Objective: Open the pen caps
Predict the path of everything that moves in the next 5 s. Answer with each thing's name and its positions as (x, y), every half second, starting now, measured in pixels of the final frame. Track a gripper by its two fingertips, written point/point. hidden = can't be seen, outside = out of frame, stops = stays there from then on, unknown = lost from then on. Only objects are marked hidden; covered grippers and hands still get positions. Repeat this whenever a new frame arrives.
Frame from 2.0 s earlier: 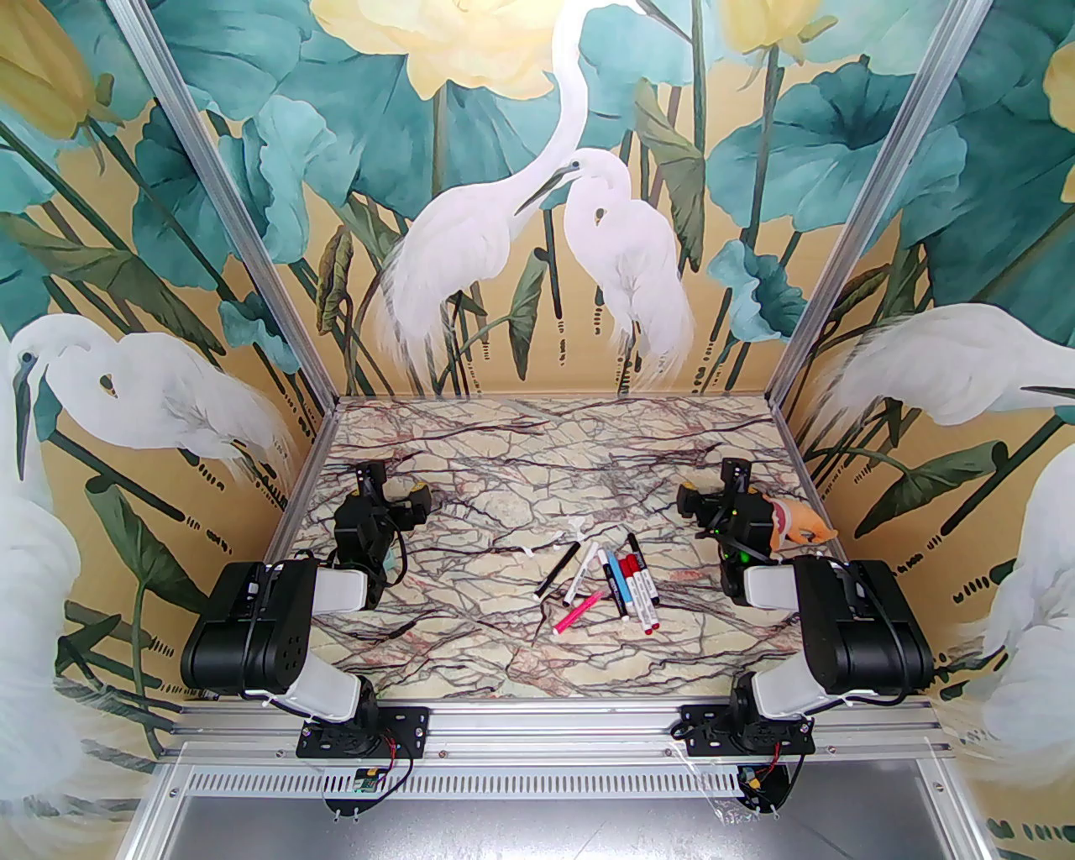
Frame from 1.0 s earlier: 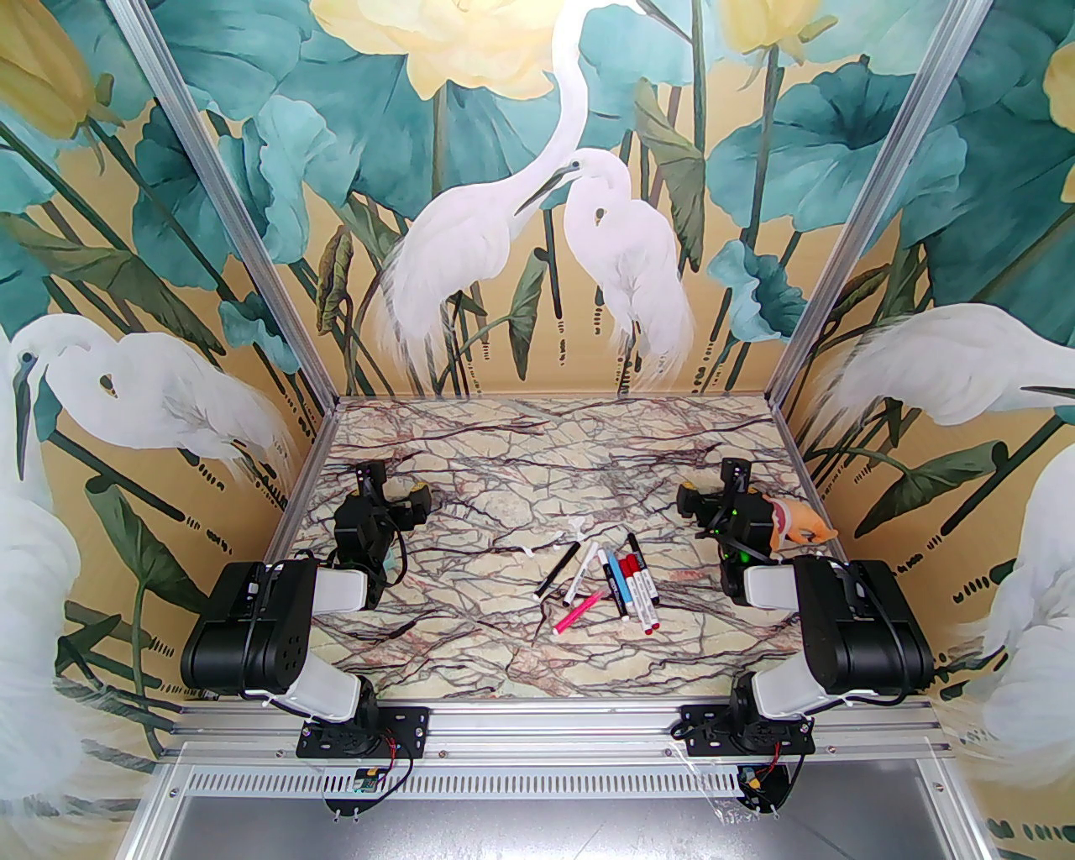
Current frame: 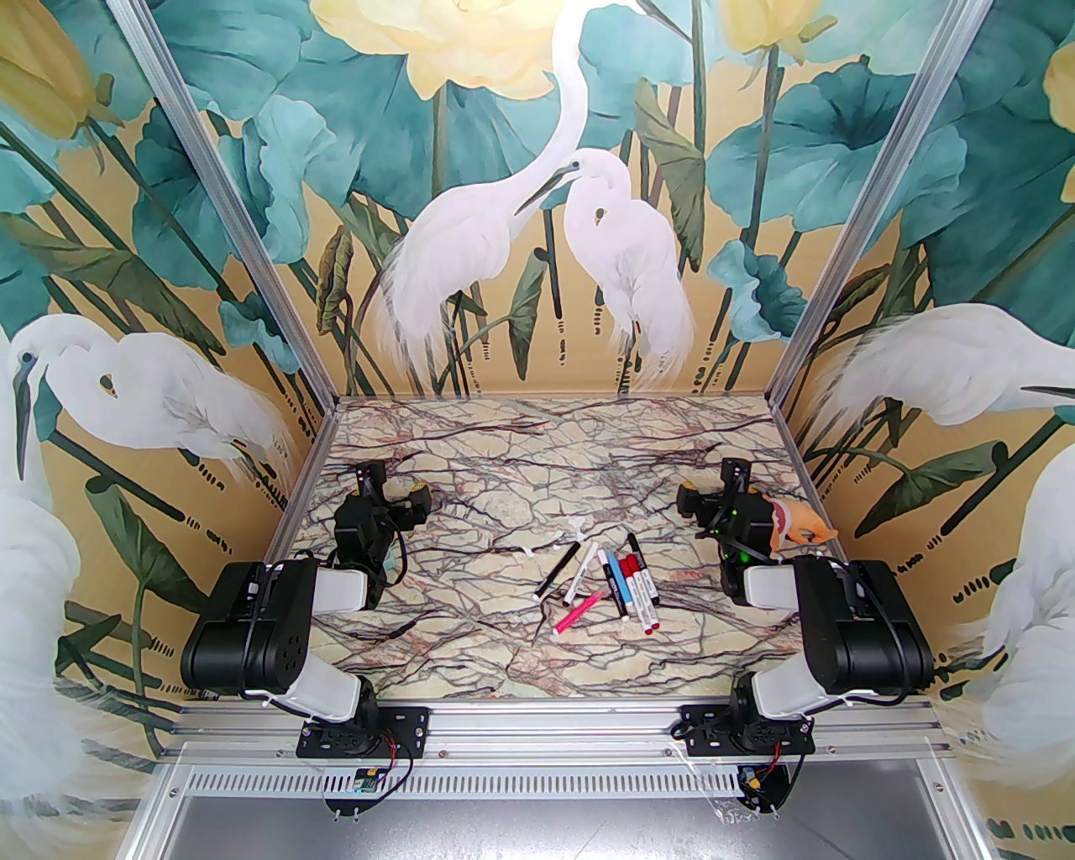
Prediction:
left gripper: (422, 487)/(422, 487) (421, 487)/(421, 487) (434, 494)/(434, 494) (478, 513)/(478, 513) (531, 541)/(531, 544) (567, 555)/(572, 565) (564, 559)/(571, 569) (558, 561)/(568, 571) (551, 564)/(565, 574) (552, 565)/(561, 572) (552, 562)/(558, 567)
right gripper: (685, 484)/(685, 484) (687, 484)/(687, 484) (690, 487)/(690, 487) (693, 497)/(693, 497) (695, 527)/(695, 527) (681, 543)/(684, 539) (679, 544)/(683, 539) (677, 544)/(681, 538) (675, 544)/(680, 538) (673, 543)/(678, 536) (657, 539)/(662, 531)

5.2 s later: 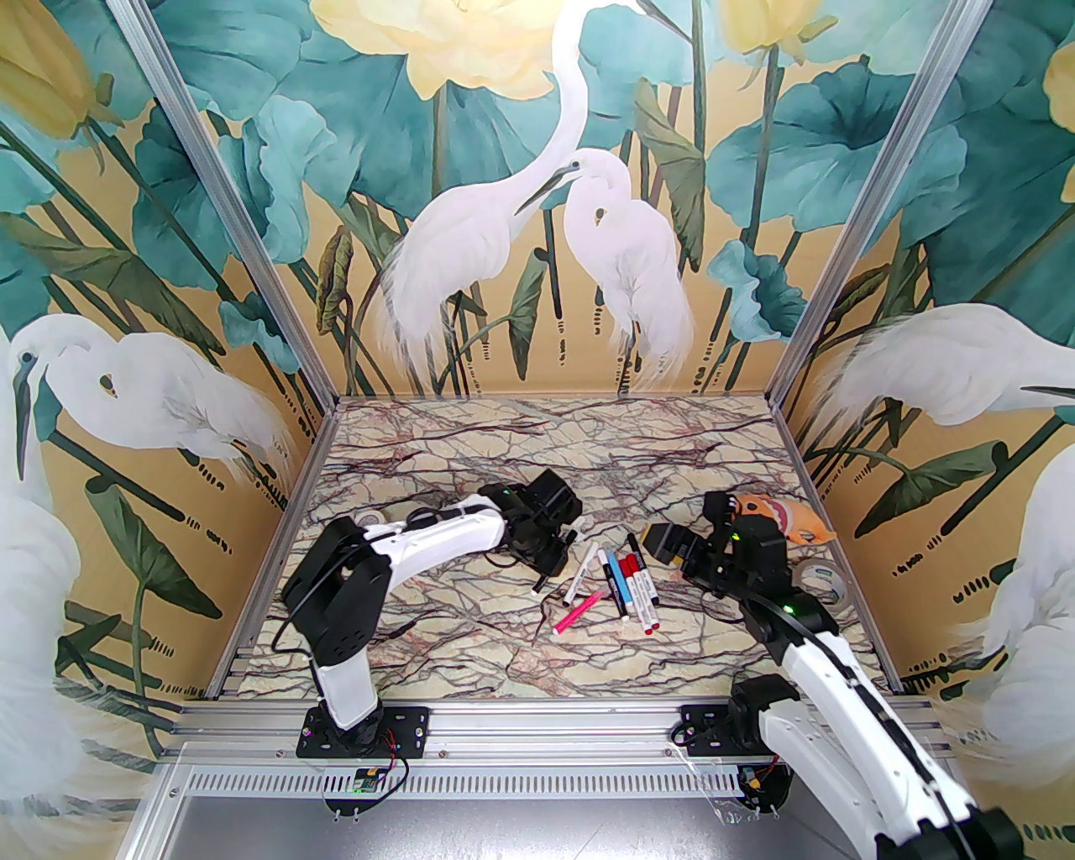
black pen cap: (571, 537) (577, 535) (583, 536) (584, 535) (584, 533) (583, 532) (583, 531) (581, 529) (580, 520) (576, 511) (587, 488)
left gripper: (551, 559)/(558, 564) (560, 560)/(565, 565) (567, 561)/(572, 566) (568, 560)/(573, 565) (568, 560)/(573, 564) (570, 560)/(573, 564) (571, 561)/(573, 564) (571, 561)/(573, 564) (575, 555)/(575, 560) (571, 550)/(571, 555) (564, 555)/(564, 560)
right gripper: (643, 536)/(648, 527) (609, 530)/(614, 519) (590, 530)/(593, 513) (583, 532)/(582, 515) (580, 531)/(575, 514) (579, 529)/(572, 512) (578, 527)/(568, 509) (574, 521)/(568, 509) (570, 506)/(568, 501) (565, 497)/(563, 492) (577, 479)/(576, 474)

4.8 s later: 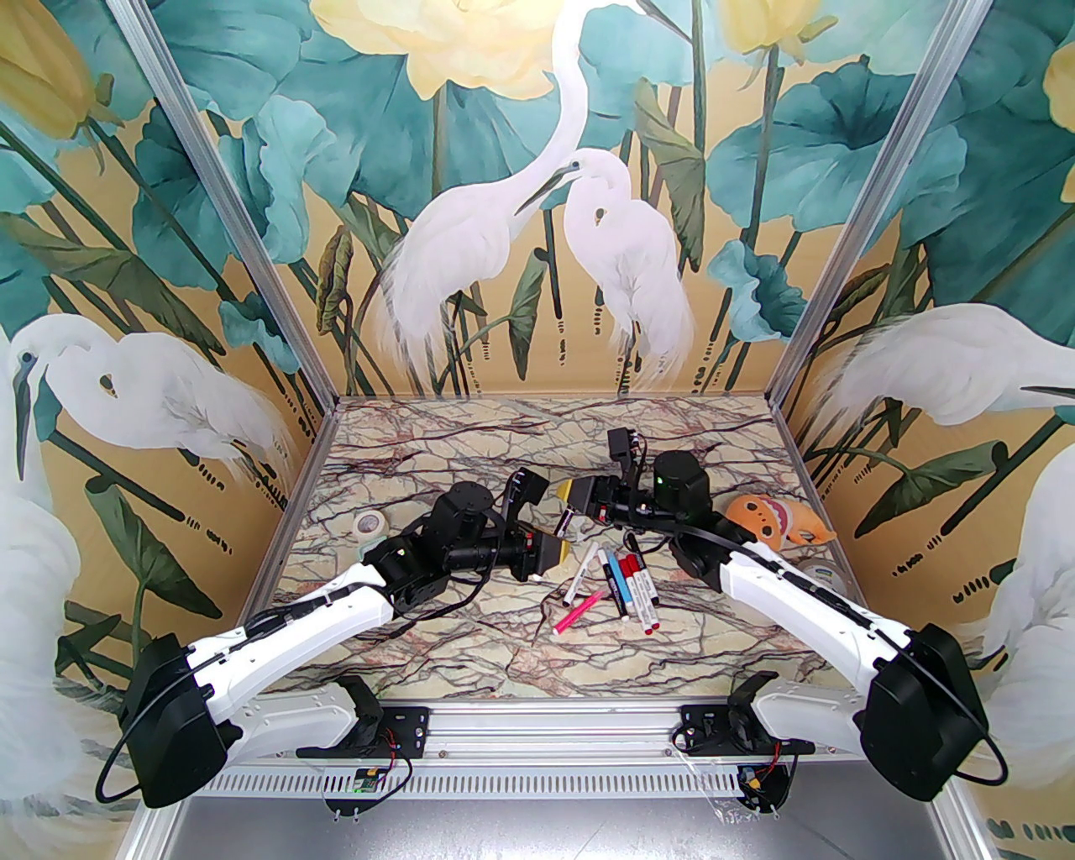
black marker: (554, 541) (541, 551) (514, 544) (480, 540) (480, 538) (480, 536) (480, 534) (480, 529) (476, 525) (471, 520) (468, 517)
black pen cap: (571, 507) (603, 472) (608, 487) (629, 496) (627, 496) (625, 497) (625, 503) stops
left gripper: (569, 548)/(569, 553) (552, 561)/(553, 566) (520, 551)/(524, 556) (485, 544)/(492, 547) (485, 542)/(492, 546) (485, 541)/(492, 544) (484, 539)/(491, 543) (484, 532)/(490, 536) (480, 528)/(486, 531) (472, 523)/(480, 525) (466, 520)/(481, 523)
right gripper: (558, 494)/(556, 489) (597, 467)/(597, 462) (604, 483)/(606, 478) (626, 496)/(631, 491) (623, 496)/(629, 491) (620, 496)/(627, 492) (620, 501)/(628, 498) (617, 505)/(632, 502) (616, 503)/(633, 500) (611, 517)/(623, 508) (612, 527)/(620, 514)

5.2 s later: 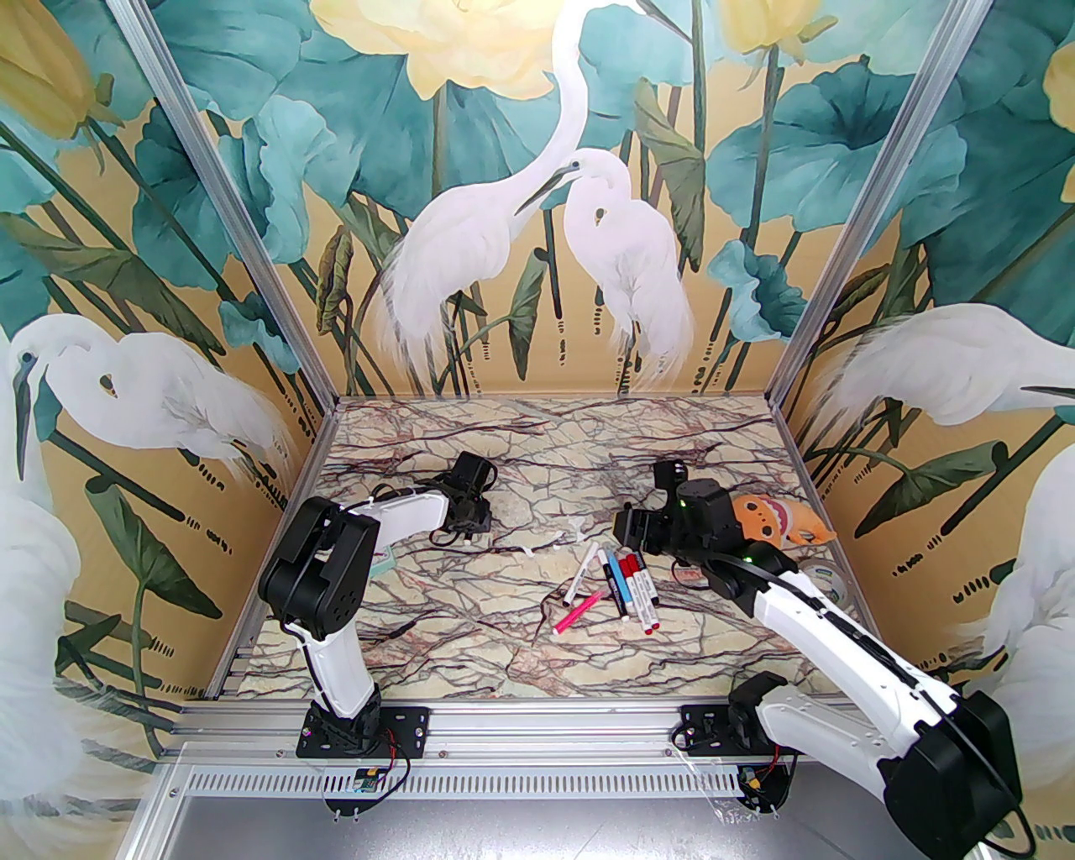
white marker: (580, 574) (580, 574) (580, 574) (580, 574) (580, 574) (580, 574) (580, 574) (577, 572) (569, 561) (569, 555) (579, 557)
white pen cap: (593, 549) (593, 549) (593, 549) hidden hidden hidden hidden hidden hidden (582, 523) (593, 524)
left gripper: (464, 519)/(484, 524) (477, 517)/(495, 523) (490, 514)/(506, 522) (524, 532)/(540, 541) (558, 550)/(574, 560) (577, 563)/(593, 572) (578, 568)/(588, 573) (577, 567)/(584, 571) (568, 558)/(575, 563) (569, 553)/(575, 558) (584, 555)/(586, 560)
right gripper: (615, 529)/(621, 516) (621, 538)/(626, 524) (627, 548)/(630, 532) (634, 561)/(636, 547) (642, 575)/(643, 561) (647, 583)/(647, 569) (647, 583)/(647, 569) (647, 582)/(647, 568) (632, 565)/(633, 549) (612, 543)/(612, 526) (595, 526)/(591, 509)

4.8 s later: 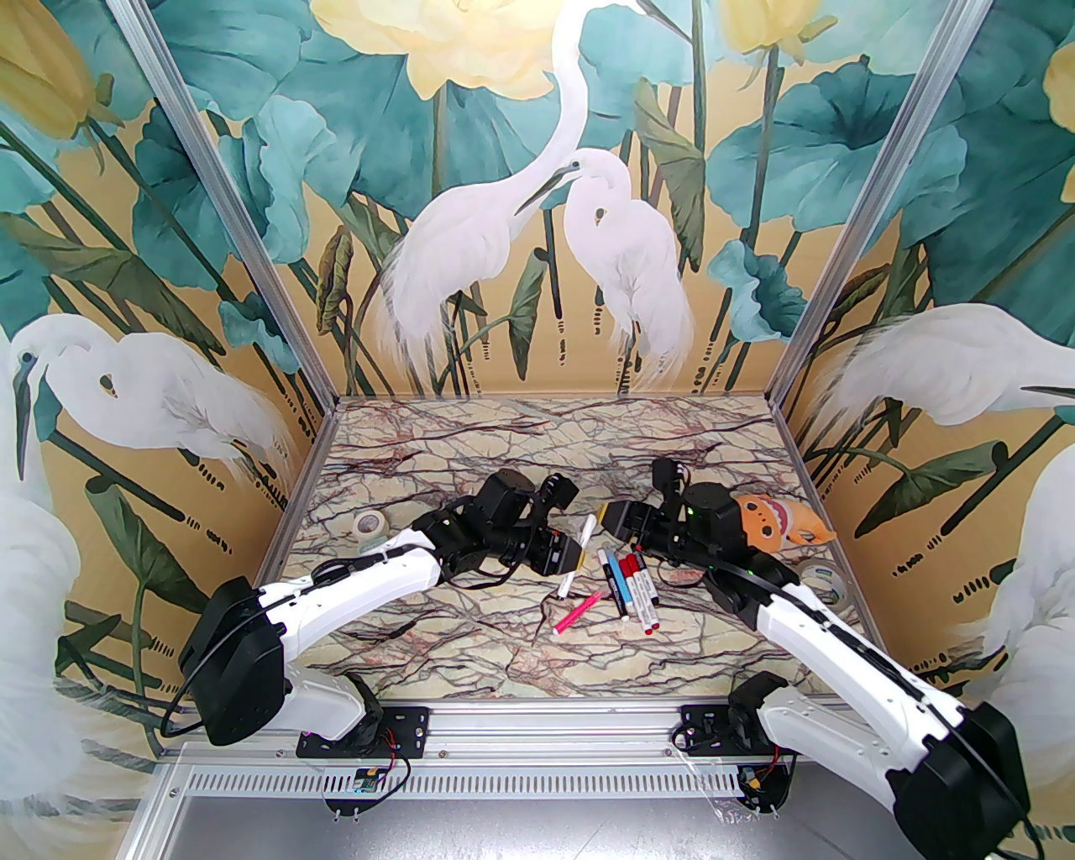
white pen cap: (590, 522) (598, 526) (598, 527) (598, 527) (598, 527) (598, 523) (598, 521) (596, 517) (601, 509) (618, 496) (629, 508)
left gripper: (580, 554)/(583, 559) (590, 556)/(591, 561) (592, 557)/(594, 562) (594, 558)/(595, 563) (596, 558)/(596, 563) (598, 556)/(598, 561) (596, 554)/(596, 559) (596, 551)/(596, 556) (600, 544)/(600, 549) (586, 556)/(587, 561) (571, 551)/(573, 556)
right gripper: (598, 527)/(596, 511) (590, 524)/(583, 506) (590, 525)/(580, 507) (588, 519)/(582, 509) (587, 515)/(583, 509) (585, 511)/(581, 506) (583, 509)/(580, 504) (581, 507)/(578, 502) (588, 499)/(586, 494) (611, 492)/(611, 487) (622, 504)/(623, 499)

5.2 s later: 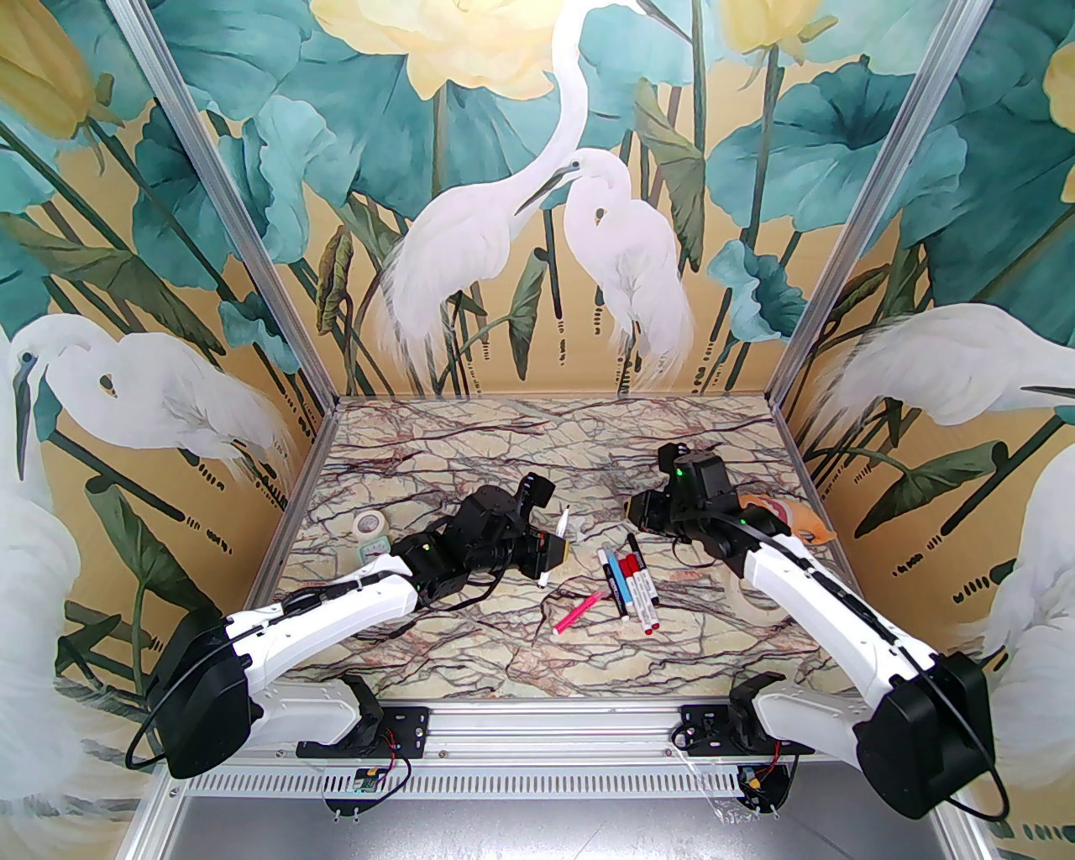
white marker: (554, 546) (547, 542) (537, 540) stops
left gripper: (564, 549)/(568, 554) (556, 543)/(560, 548) (546, 540)/(551, 545) stops
right gripper: (627, 509)/(628, 504) (642, 506)/(646, 501) stops

